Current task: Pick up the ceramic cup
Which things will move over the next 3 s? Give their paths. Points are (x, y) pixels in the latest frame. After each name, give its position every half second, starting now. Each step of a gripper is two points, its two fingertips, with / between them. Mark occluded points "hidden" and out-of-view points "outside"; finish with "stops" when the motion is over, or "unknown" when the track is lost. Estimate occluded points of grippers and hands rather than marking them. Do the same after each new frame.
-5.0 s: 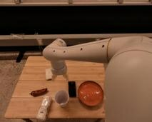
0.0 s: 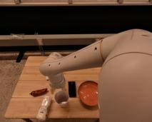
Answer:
robot's right gripper: (53, 93)/(68, 91) (53, 94)/(68, 92) (54, 95)/(69, 93) (49, 98)/(64, 95) (47, 100)/(62, 97) (51, 100)/(60, 98) (53, 99)/(58, 98)

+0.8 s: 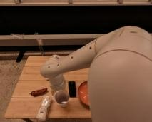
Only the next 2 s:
robot's right gripper: (53, 94)/(68, 93) (52, 96)/(67, 94) (47, 100)/(62, 96) (49, 100)/(62, 97) (52, 100)/(59, 98)

